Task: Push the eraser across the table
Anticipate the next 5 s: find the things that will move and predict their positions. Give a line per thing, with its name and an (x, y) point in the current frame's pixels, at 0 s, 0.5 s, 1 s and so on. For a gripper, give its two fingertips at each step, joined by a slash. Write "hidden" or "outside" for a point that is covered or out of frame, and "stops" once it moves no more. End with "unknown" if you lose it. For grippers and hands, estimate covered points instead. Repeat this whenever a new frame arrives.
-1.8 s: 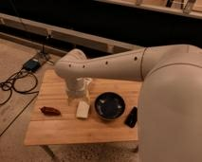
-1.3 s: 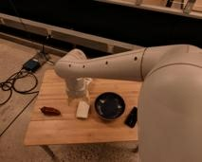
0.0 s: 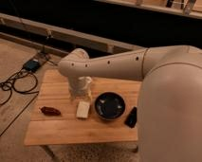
black eraser: (134, 117) (134, 117) (134, 117) (134, 117) (134, 117) (134, 117) (134, 117) (135, 114) (136, 111) (137, 109) (138, 108)
robot's right gripper: (72, 105)/(91, 103) (88, 101)/(107, 102) (103, 109)/(122, 113) (111, 121)/(130, 128) (119, 126)/(138, 135) (125, 128)/(143, 138) (129, 128)/(146, 138) (130, 124)/(147, 133) (132, 121)/(149, 128) (132, 116)/(149, 123) (133, 111)/(150, 117)

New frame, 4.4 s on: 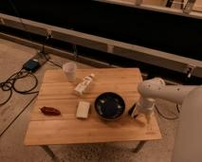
robot's right gripper: (132, 117)/(149, 124) (133, 112)/(150, 118) (134, 108)/(150, 113) (132, 104)/(149, 109) (128, 108)/(145, 114) (126, 112)/(143, 119) (126, 113)/(143, 120) (126, 113)/(143, 120) (123, 116)/(140, 120) (126, 115)/(143, 117) (128, 114)/(145, 115)

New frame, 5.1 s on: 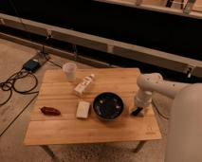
black eraser: (139, 107) (138, 107) (135, 104) (132, 101) (128, 97) (128, 96) stops
robot's right gripper: (129, 114)/(145, 115) (128, 111)/(144, 112) (125, 108)/(140, 108) (122, 104)/(137, 104) (119, 98)/(132, 97) (121, 94)/(135, 93) (128, 98)/(144, 98) (135, 109)/(140, 109) (134, 113)/(135, 113) (130, 111)/(131, 111) (129, 107)/(130, 107)

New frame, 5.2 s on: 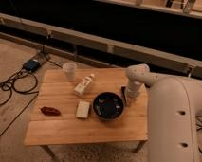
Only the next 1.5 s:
black eraser: (128, 95) (127, 90) (126, 85) (125, 79)
robot's right gripper: (128, 105)/(129, 105) (126, 101)/(128, 101) (124, 97)/(125, 97) (124, 93)/(125, 93)

